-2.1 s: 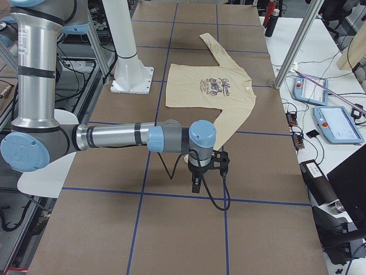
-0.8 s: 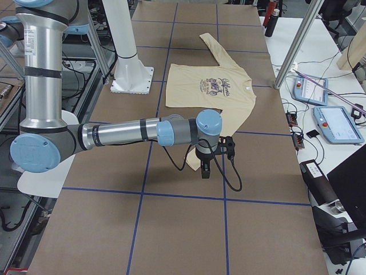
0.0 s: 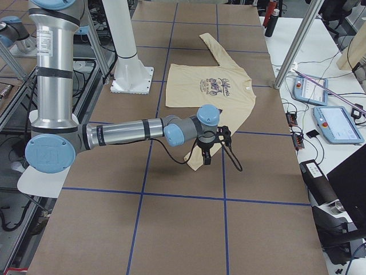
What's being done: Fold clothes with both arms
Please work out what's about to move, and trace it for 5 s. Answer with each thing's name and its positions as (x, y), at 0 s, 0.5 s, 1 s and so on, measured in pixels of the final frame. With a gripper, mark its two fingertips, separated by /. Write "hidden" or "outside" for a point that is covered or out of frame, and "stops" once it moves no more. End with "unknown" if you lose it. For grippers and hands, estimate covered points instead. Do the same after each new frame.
robot's right gripper: (202, 146)/(205, 163) (198, 147)/(202, 162) (192, 149)/(196, 164) (189, 153)/(192, 167) (189, 155)/(191, 169) (189, 159)/(190, 168) (190, 160)/(190, 164) (194, 159)/(194, 159) (200, 141)/(200, 142) (215, 105)/(215, 106) (232, 69)/(232, 70)

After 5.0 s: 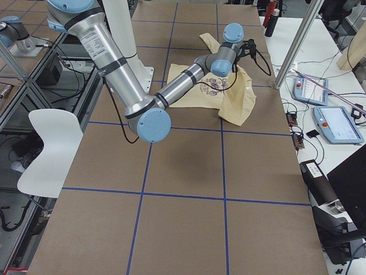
robot's left gripper: outside outside outside outside outside outside outside outside/(214, 1) (215, 8)/(215, 12) (209, 20)/(210, 26) (206, 28)/(207, 33)
robot's right gripper: (232, 68)/(232, 69) (238, 56)/(238, 57) (234, 58)/(235, 59) (230, 64)/(230, 64) (230, 63)/(230, 63) (232, 55)/(233, 61) (232, 51)/(233, 62) (230, 57)/(230, 68) (228, 68)/(229, 78) (224, 82)/(227, 93) (223, 85)/(226, 96)

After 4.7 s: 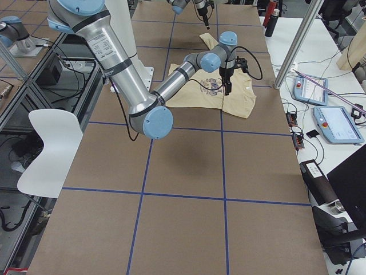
robot's left gripper: (207, 25)/(208, 30) (205, 29)/(206, 35) (204, 32)/(205, 37) (204, 33)/(204, 37) (204, 35)/(204, 37) (204, 35)/(204, 35) (205, 35)/(205, 35) (217, 34)/(217, 34) (222, 32)/(222, 32) (224, 40)/(224, 40) (228, 53)/(228, 53)
robot's right gripper: (223, 84)/(227, 95) (223, 85)/(226, 96) (222, 85)/(225, 96) (222, 85)/(225, 96) (222, 85)/(226, 96) (222, 86)/(226, 97) (217, 91)/(219, 103) (207, 103)/(209, 116) (203, 109)/(204, 121) stops

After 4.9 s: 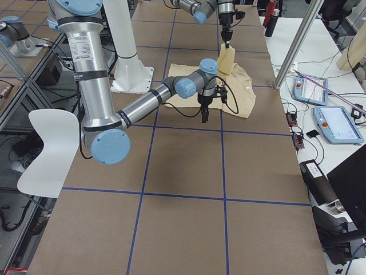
robot's left gripper: (227, 51)/(227, 51) (225, 66)/(225, 66) (220, 81)/(220, 81) (218, 86)/(219, 87) (215, 82)/(216, 84) (205, 70)/(206, 72) (197, 58)/(198, 60) (197, 55)/(199, 58) stops
robot's right gripper: (202, 110)/(204, 122) (202, 110)/(204, 122) (203, 110)/(204, 122) (203, 109)/(204, 122) (203, 109)/(204, 121) (201, 102)/(201, 114) (192, 94)/(191, 106) (183, 92)/(182, 104) (175, 96)/(174, 107) (171, 100)/(170, 109) (169, 102)/(168, 108)

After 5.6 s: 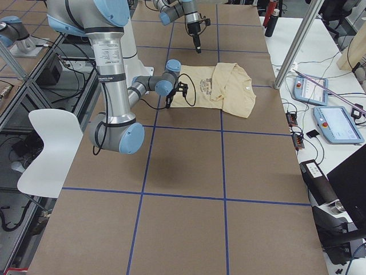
robot's left gripper: (198, 52)/(199, 54) (198, 52)/(200, 54) (196, 53)/(197, 55) (185, 57)/(186, 62) (176, 60)/(177, 66) (174, 62)/(174, 68) (174, 63)/(174, 68) stops
robot's right gripper: (168, 103)/(167, 108) (167, 105)/(167, 105) (167, 101)/(167, 101) (168, 100)/(168, 100) (170, 98)/(169, 98) stops

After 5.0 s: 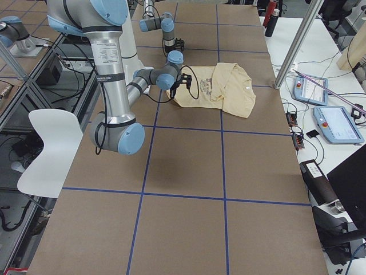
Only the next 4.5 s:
yellow long-sleeve shirt: (213, 88) (213, 88) (213, 88) (213, 88) (209, 87) (205, 86) (201, 85) (206, 86) (211, 87) (213, 87)
robot's left gripper: (172, 65)/(172, 67) (172, 65)/(172, 67) (172, 65)/(172, 65) (172, 62)/(172, 62) (167, 55)/(167, 55) (155, 53)/(155, 53) (162, 50)/(162, 50) (183, 43)/(183, 43) (201, 42)/(201, 42) (210, 44)/(210, 44)
robot's right gripper: (172, 98)/(172, 98) (172, 98)/(172, 99) (172, 98)/(172, 99) (171, 97)/(171, 97) (162, 95)/(162, 96) (151, 91)/(151, 91) (163, 91)/(163, 91) (184, 87)/(184, 87) (204, 85)/(204, 86) (216, 89)/(216, 89)

